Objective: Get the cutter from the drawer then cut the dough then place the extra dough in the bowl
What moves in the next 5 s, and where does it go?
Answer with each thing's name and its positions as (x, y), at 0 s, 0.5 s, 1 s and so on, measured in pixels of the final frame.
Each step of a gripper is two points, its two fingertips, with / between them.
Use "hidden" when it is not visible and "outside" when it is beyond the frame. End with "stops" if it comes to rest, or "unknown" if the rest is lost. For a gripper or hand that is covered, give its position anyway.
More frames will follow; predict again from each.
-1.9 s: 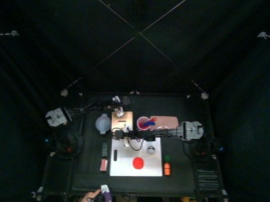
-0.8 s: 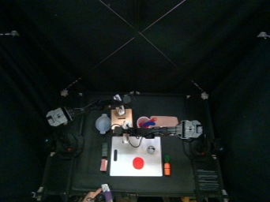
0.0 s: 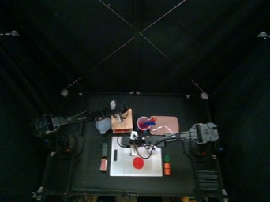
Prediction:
metal dough cutter: (151, 149) hidden (151, 149) (151, 149) (151, 149) (144, 155) (139, 160) (138, 162) stops
left gripper: (124, 119)/(121, 111) (126, 128)/(125, 126) (126, 138)/(125, 136) (125, 139)/(124, 136) (125, 139)/(124, 136) (125, 139)/(124, 136) (123, 139)/(122, 137) stops
right gripper: (132, 144)/(132, 140) (147, 147)/(147, 141) (152, 151)/(151, 142) (152, 151)/(151, 145) (151, 150)/(151, 147) (145, 156)/(145, 153) (140, 161)/(139, 158) (139, 163)/(138, 159) stops

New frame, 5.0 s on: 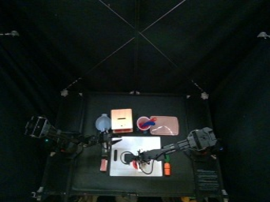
left gripper: (122, 139)/(122, 137) (123, 139)/(123, 137) (127, 145)/(126, 141) (132, 156)/(132, 149) (135, 161)/(136, 154) (136, 162)/(137, 156) (136, 163)/(137, 157) (135, 167)/(136, 159) (135, 168)/(135, 159) (135, 167)/(135, 159) (135, 165)/(135, 161)
right gripper: (139, 165)/(138, 158) (139, 165)/(137, 156) (139, 159)/(138, 151) (140, 157)/(139, 152) (143, 161)/(142, 155) (143, 163)/(142, 157) (142, 164)/(141, 158) (142, 165)/(142, 159) (142, 166)/(142, 159) (142, 167)/(141, 160) (141, 165)/(141, 161)

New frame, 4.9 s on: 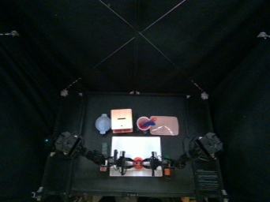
metal dough cutter: (138, 162) (138, 162) (138, 162) (138, 162) (138, 162) (138, 162) (138, 162) (138, 162) (137, 160) (137, 157) (137, 156)
red dough: (138, 163) (138, 163) (138, 163) (138, 163) (138, 163) (138, 163) (138, 163) (138, 163) (137, 160) (137, 158) (136, 157)
left gripper: (135, 165)/(135, 161) (136, 164)/(136, 161) (136, 163)/(136, 162) (136, 163)/(136, 162) (136, 163)/(136, 162) (137, 163)/(137, 162) (137, 163)/(137, 161) (137, 163)/(137, 161) (136, 160)/(136, 159) (135, 160)/(135, 156) (134, 160)/(135, 154)
right gripper: (141, 165)/(141, 161) (141, 164)/(141, 161) (140, 163)/(140, 161) (140, 164)/(140, 161) (140, 163)/(140, 161) (140, 163)/(140, 161) (140, 163)/(140, 161) (140, 163)/(140, 161) (139, 160)/(139, 158) (139, 160)/(139, 155) (139, 161)/(139, 153)

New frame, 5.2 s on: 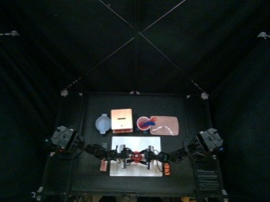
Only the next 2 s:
left gripper: (134, 161)/(135, 153) (133, 159)/(134, 153) (132, 157)/(133, 153) (132, 155)/(132, 153) (134, 155)/(134, 153)

